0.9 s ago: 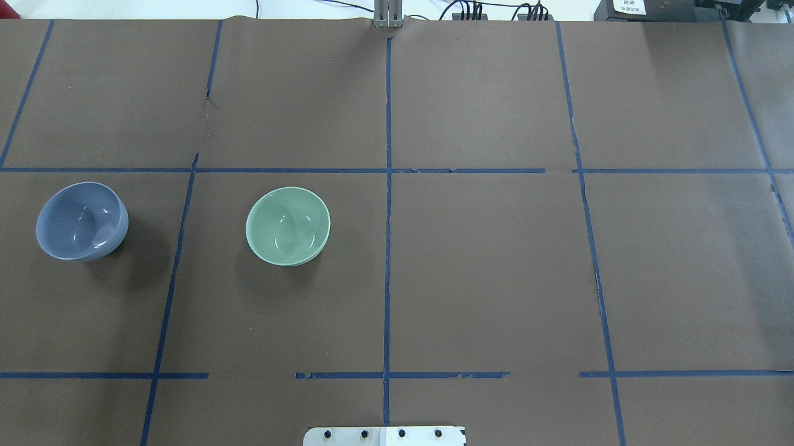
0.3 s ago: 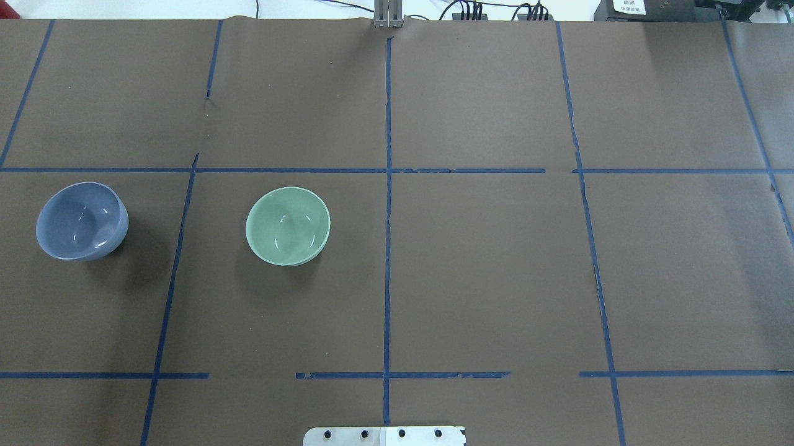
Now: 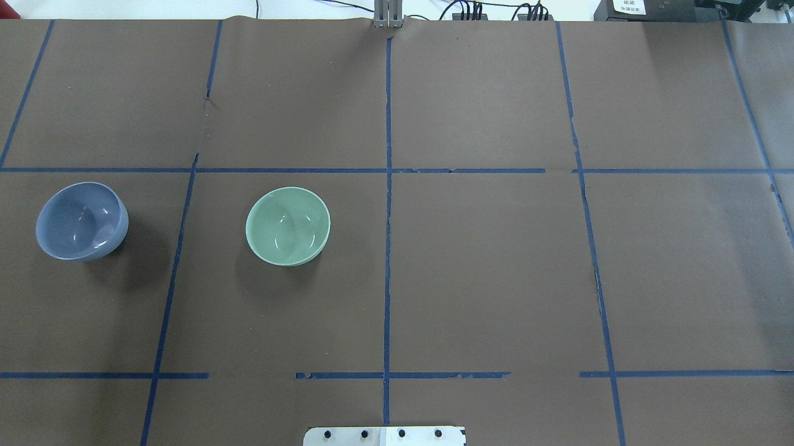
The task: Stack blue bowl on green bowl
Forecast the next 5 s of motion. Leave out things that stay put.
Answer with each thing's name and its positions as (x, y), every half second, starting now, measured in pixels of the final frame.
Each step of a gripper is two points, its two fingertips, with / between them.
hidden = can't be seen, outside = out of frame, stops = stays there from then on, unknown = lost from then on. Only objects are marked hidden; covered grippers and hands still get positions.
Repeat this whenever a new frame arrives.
blue bowl: (82, 222) (82, 222) (82, 222) (82, 222) (83, 221) (87, 216) (113, 178) (214, 185) (270, 206) (285, 219) (286, 223)
black robot gripper: outside outside outside (62, 212)/(15, 218) (57, 219)/(36, 221) (54, 217)/(41, 218) (73, 184)/(63, 185) (176, 199)/(167, 201) (235, 222)/(227, 226) (251, 236)/(243, 239) (263, 231)/(235, 246)

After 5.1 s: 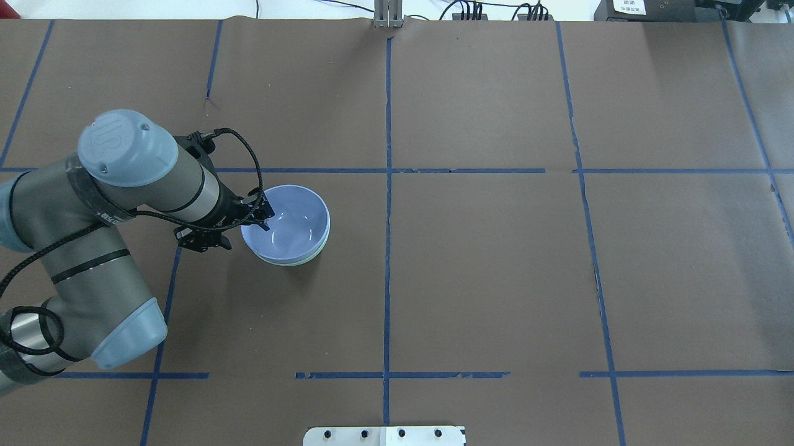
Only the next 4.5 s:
black robot gripper: (268, 227)/(230, 247) (200, 182)/(144, 201) (103, 165)/(42, 172) outside outside outside outside outside outside outside

